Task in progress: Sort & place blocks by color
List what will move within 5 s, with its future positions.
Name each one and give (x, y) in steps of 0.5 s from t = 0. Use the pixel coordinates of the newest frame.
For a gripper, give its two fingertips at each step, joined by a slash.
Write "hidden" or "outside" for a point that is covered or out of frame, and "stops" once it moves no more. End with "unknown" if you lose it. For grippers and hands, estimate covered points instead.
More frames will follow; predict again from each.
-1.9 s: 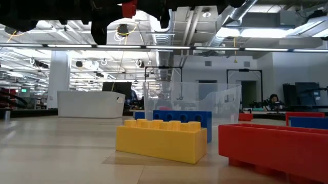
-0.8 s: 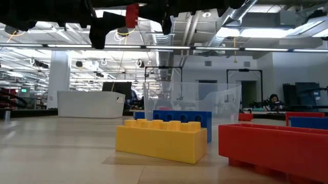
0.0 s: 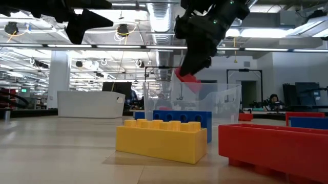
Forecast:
red block: (188, 80) (191, 89) (193, 96) hidden hidden hidden hidden hidden hidden hidden hidden
robot's left gripper: (112, 22)/(111, 7) (102, 32)/(101, 18) (98, 37)/(96, 22) (98, 37)/(95, 20) (98, 36)/(94, 20) (99, 11)/outside (81, 6)/outside (13, 53)/outside outside outside outside
robot's right gripper: (181, 75)/(182, 79) (185, 89)/(187, 93) (183, 91)/(186, 96) (185, 89)/(188, 96) (180, 60)/(181, 70) (191, 53)/(191, 54) (185, 31)/(183, 36) (178, 27)/(172, 43) (175, 30)/(171, 46) (178, 24)/(172, 42) (176, 22)/(170, 40)

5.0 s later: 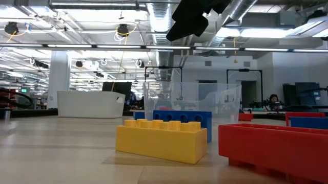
blue block: hidden hidden hidden hidden hidden hidden hidden hidden hidden (83, 29) (99, 15)
robot's left gripper: outside outside outside outside outside outside outside outside (33, 73)/(15, 66) (91, 42)/(86, 36) (104, 20)/(101, 14)
robot's right gripper: (176, 22)/(170, 40) (173, 20)/(168, 39) (169, 24)/(166, 42) (168, 24)/(165, 41) (168, 23)/(165, 41) (172, 34)/(169, 50) (168, 30)/(166, 47) (167, 28)/(165, 45) (159, 20)/(157, 38) outside/(128, 3) outside/(120, 9)

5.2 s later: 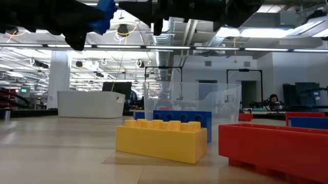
blue block: (102, 15) (109, 19) (109, 20) (112, 22) (174, 23) hidden hidden hidden hidden hidden hidden
robot's left gripper: (108, 24)/(105, 18) (113, 27)/(111, 21) (113, 27)/(111, 21) (111, 31)/(106, 14) (97, 23)/(90, 3) (101, 29)/(95, 11) (101, 11)/outside (100, 9)/outside (104, 17)/outside (107, 13)/outside (105, 10)/outside
robot's right gripper: outside/(120, 8) outside/(110, 19) outside/(108, 10) (110, 4)/(112, 13) (149, 6)/(150, 16) outside/(286, 9) outside outside (284, 39)/(280, 49) (249, 56)/(247, 63) (262, 88)/(263, 91)

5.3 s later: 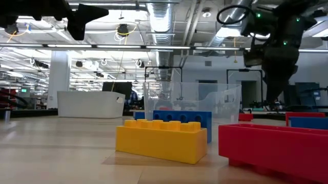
red block: (305, 120) (305, 120) (305, 120) (305, 120) (250, 83) (210, 70) (201, 96) (204, 117) stops
robot's left gripper: (108, 11)/outside (114, 24)/(110, 9) (114, 25)/(110, 10) (114, 27)/(110, 12) (114, 30)/(110, 15) (114, 31)/(110, 17) (114, 35)/(110, 22) (104, 40)/(95, 25) (40, 56)/(11, 37) outside outside
robot's right gripper: (267, 100)/(268, 104) (269, 114)/(272, 117) (278, 110)/(283, 114) (300, 124)/(307, 125) (267, 106)/(269, 107) (201, 65)/(202, 69) (189, 86)/(190, 92) (182, 64)/(184, 75) (172, 34)/(174, 44) (169, 26)/(171, 37) (169, 24)/(170, 35)

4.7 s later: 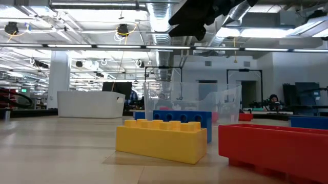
robot's left gripper: outside outside outside outside (82, 71)/(84, 70) (92, 92)/(96, 92) (93, 96)/(101, 95) (121, 44)/(125, 36) (125, 21)/(124, 10) (121, 14)/(117, 3) (111, 17)/(108, 8)
robot's right gripper: (170, 24)/(170, 36) (169, 23)/(170, 35) (169, 25)/(170, 36) (170, 29)/(171, 40) (168, 28)/(170, 38) (169, 29)/(170, 39) (170, 30)/(171, 40) (169, 29)/(170, 39) (167, 30)/(169, 39) (164, 31)/(169, 40) (171, 45)/(177, 53)

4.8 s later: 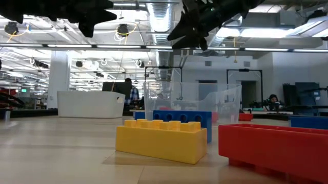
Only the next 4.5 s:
robot's left gripper: (116, 15)/(113, 5) (104, 17)/(101, 7) (103, 17)/(100, 7) (103, 18)/(101, 8) (103, 19)/(100, 8) (103, 19)/(100, 8) (104, 22)/(101, 12) (104, 23)/(101, 13) (104, 23)/(101, 13) (100, 4)/outside
robot's right gripper: (167, 39)/(173, 47) (183, 63)/(190, 68) (209, 82)/(217, 85) (195, 72)/(202, 78) (176, 43)/(180, 51) (159, 56)/(164, 62) (146, 53)/(151, 58) (146, 30)/(150, 37) (179, 22)/(182, 32) (190, 3)/(187, 19)

